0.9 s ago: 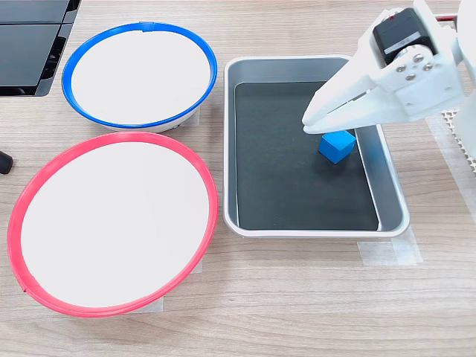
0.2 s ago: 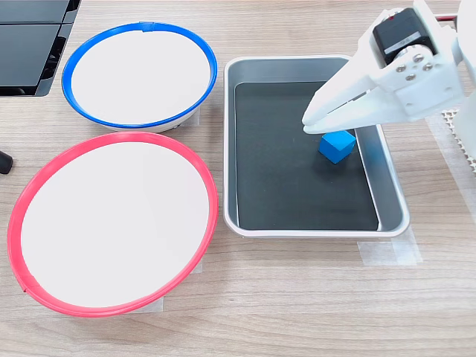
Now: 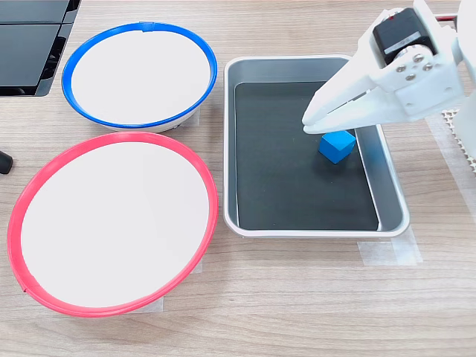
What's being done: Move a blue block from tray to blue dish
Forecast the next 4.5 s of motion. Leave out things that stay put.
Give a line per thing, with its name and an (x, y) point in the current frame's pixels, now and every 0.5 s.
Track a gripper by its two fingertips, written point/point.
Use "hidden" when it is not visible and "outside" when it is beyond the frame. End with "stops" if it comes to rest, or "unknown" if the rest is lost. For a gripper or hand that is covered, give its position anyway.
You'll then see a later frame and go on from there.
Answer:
blue block: (337, 144) (337, 144) (337, 144) (263, 128) (188, 112) (129, 98) (132, 91) (134, 83) stops
white robot gripper: (303, 122)/(304, 129) (333, 116)/(336, 121) (330, 138)/(360, 119) (248, 109)/(290, 96) (166, 81)/(219, 73) (116, 64)/(175, 61) (200, 88)/(233, 90) (284, 113)/(291, 119) (302, 118)/(303, 126) (302, 119)/(303, 126)

